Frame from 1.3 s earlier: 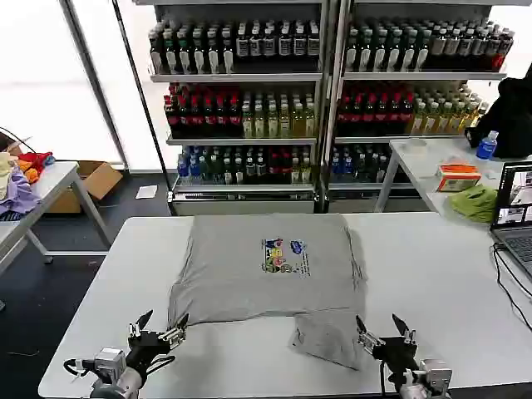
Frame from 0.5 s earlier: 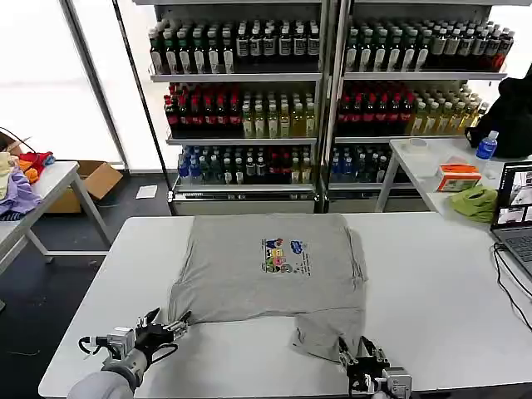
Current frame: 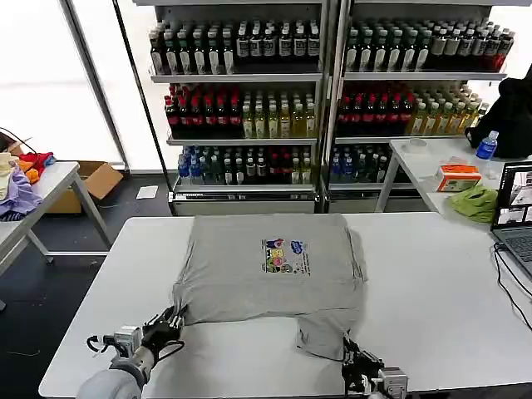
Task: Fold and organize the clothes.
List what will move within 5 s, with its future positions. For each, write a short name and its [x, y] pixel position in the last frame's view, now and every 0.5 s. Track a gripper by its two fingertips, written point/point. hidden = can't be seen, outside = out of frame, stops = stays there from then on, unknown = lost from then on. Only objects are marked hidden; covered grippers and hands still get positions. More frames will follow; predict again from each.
gray printed shirt: [274, 273] [274, 278] [273, 282] [273, 282] [273, 267] stops
robot's left gripper: [184, 311]/[185, 311] [187, 317]/[188, 317] [177, 323]/[179, 323] [174, 304]/[175, 304] [181, 285]/[183, 285] [174, 269]/[199, 270] [162, 264]/[187, 264] [163, 275]/[189, 275] [185, 285]/[187, 285] [189, 289]/[189, 289] [189, 294]/[189, 294]
robot's right gripper: [342, 334]/[342, 334] [345, 342]/[345, 342] [350, 361]/[350, 361] [347, 311]/[347, 311] [347, 272]/[347, 272] [321, 258]/[348, 257] [325, 257]/[352, 256] [345, 273]/[373, 274] [353, 285]/[353, 285] [352, 294]/[352, 294] [355, 301]/[355, 301]

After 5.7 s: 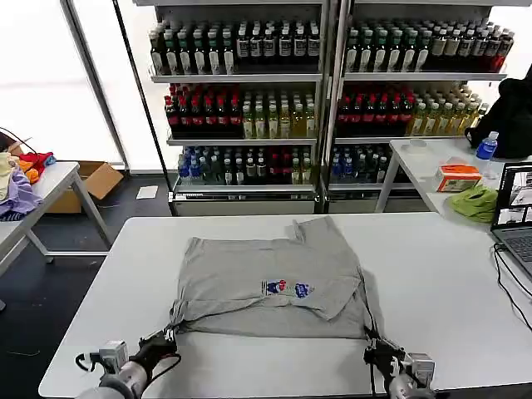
gray printed shirt: [274, 287] [274, 297] [274, 306] stops
robot's left gripper: [184, 323]/[184, 323] [156, 343]/[185, 343] [119, 324]/[151, 325] [135, 288]/[163, 292] [164, 266]/[187, 271] [174, 254]/[196, 259] [183, 256]/[193, 259] [195, 264]/[195, 264] [198, 263]/[198, 263] [194, 250]/[194, 250] [184, 246]/[185, 246]
robot's right gripper: [368, 334]/[368, 334] [353, 345]/[384, 344] [360, 306]/[390, 302] [345, 254]/[370, 247] [333, 240]/[355, 234] [321, 235]/[341, 230] [322, 234]/[322, 234] [318, 240]/[318, 240] [315, 241]/[315, 241] [319, 232]/[319, 232] [330, 228]/[330, 228]

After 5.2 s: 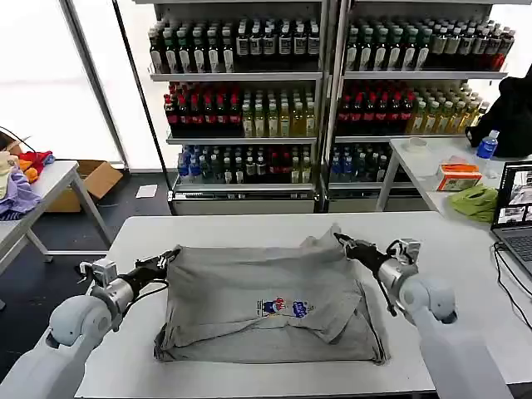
gray printed shirt: [271, 303] [273, 315] [275, 325] [275, 325] [275, 325] [275, 325] [275, 325] [268, 325] [218, 322] [176, 319] [201, 320]
robot's left gripper: [180, 249]/[180, 249] [176, 272]/[176, 272] [166, 314]/[192, 322] [151, 311]/[180, 317] [153, 308]/[184, 309] [171, 321]/[177, 321] [181, 324]/[181, 324] [176, 320]/[176, 320] [111, 299]/[112, 298] [84, 273]/[85, 273] [180, 279]/[181, 279]
robot's right gripper: [339, 235]/[339, 235] [353, 271]/[353, 271] [350, 309]/[377, 306] [369, 285]/[399, 281] [384, 278]/[416, 274] [386, 278]/[419, 274] [391, 276]/[423, 274] [392, 273]/[424, 273] [392, 270]/[424, 269] [394, 271]/[426, 270] [391, 275]/[423, 275]

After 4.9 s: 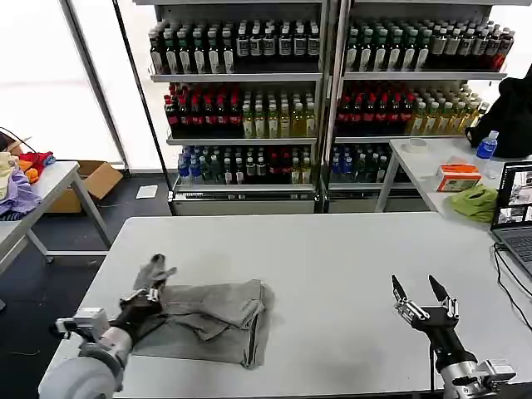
gray printed shirt: [199, 320] [209, 320] [211, 323] [211, 323] [211, 323] [211, 323] [211, 323] [212, 322] [148, 306] [85, 291] [148, 299]
robot's left gripper: [165, 276]/[165, 276] [210, 283]/[237, 283] [237, 301]/[264, 303] [206, 284]/[234, 286] [155, 292]/[182, 291] [155, 307]/[182, 303] [180, 308]/[180, 308] [180, 304]/[180, 304] [109, 288]/[110, 288] [58, 258]/[59, 258] [165, 269]/[166, 268]
robot's right gripper: [393, 274]/[425, 273] [391, 279]/[423, 278] [393, 278]/[425, 278] [393, 279]/[425, 279] [391, 280]/[423, 280] [392, 279]/[424, 279] [392, 279]/[424, 278] [393, 277]/[426, 277] [392, 275]/[423, 275] [393, 278]/[424, 278] [394, 284]/[426, 284]

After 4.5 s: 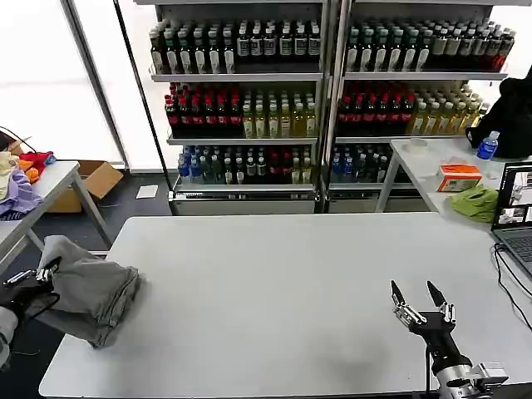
gray printed shirt: [85, 291] [148, 299] [211, 306] [274, 314] [274, 314] [273, 313] [291, 313] [309, 310] stops
robot's left gripper: [58, 258]/[59, 258] [165, 269]/[166, 268] [272, 286]/[296, 282] [284, 255]/[305, 250] [219, 249]/[242, 245] [194, 250]/[217, 245] [185, 249]/[209, 244] [185, 250]/[208, 244] [184, 251]/[208, 245] stops
robot's right gripper: [393, 278]/[424, 278] [394, 284]/[426, 284] [382, 291]/[413, 291] [342, 294]/[369, 294] [324, 309]/[324, 309] [316, 309]/[316, 309] [334, 301]/[334, 301] [341, 296]/[367, 295] [355, 278]/[384, 276] [309, 278]/[337, 272] [295, 298]/[322, 291]

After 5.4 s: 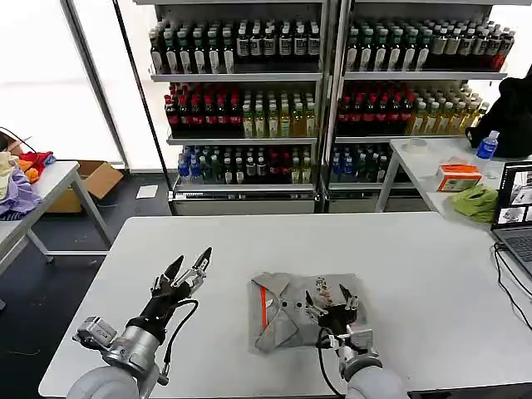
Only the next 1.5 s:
robot's left gripper: [186, 255]/[209, 248] [183, 265]/[210, 261] [174, 285]/[207, 286] [165, 296]/[198, 298]
robot's right gripper: [306, 289]/[335, 283] [347, 273]/[378, 268] [379, 279]/[411, 277] [382, 286]/[414, 284]

